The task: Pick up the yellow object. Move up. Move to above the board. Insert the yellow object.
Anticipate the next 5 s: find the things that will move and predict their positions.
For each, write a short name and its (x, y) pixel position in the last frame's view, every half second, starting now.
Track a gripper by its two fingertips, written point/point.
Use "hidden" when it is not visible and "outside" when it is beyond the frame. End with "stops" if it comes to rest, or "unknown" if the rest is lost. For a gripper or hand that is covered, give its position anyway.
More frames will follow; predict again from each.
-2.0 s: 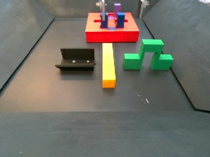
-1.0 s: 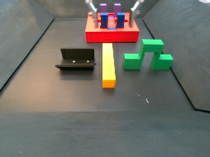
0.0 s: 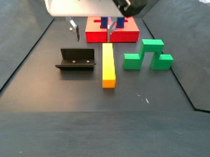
gripper: (78, 39)/(106, 40) (82, 49)/(108, 49) (88, 53)/(113, 54) (92, 57)/(116, 57) (94, 59)/(117, 59) (96, 61)/(119, 61) (98, 63)/(121, 63) (102, 63)/(116, 63) (103, 63)/(113, 63) stops

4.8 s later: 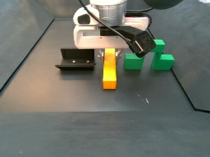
long yellow bar: (110, 65) (107, 57) (109, 30) hidden hidden hidden hidden hidden hidden hidden (114, 6)
gripper: (104, 63)/(114, 63) (101, 56)/(112, 56) (101, 27)/(114, 27) outside outside outside outside outside outside (107, 1)/(115, 2) (108, 4)/(116, 5)

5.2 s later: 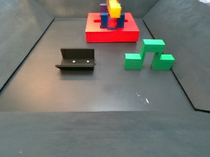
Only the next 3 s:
long yellow bar: (114, 6) (112, 8) (113, 10) (114, 10) (113, 9) (112, 13) (111, 17)
gripper: (107, 5)/(115, 5) (105, 5)/(113, 5) (107, 7)/(115, 7) (108, 7)/(116, 7) (108, 7)/(115, 7) (108, 11)/(115, 11) (106, 16)/(114, 16)

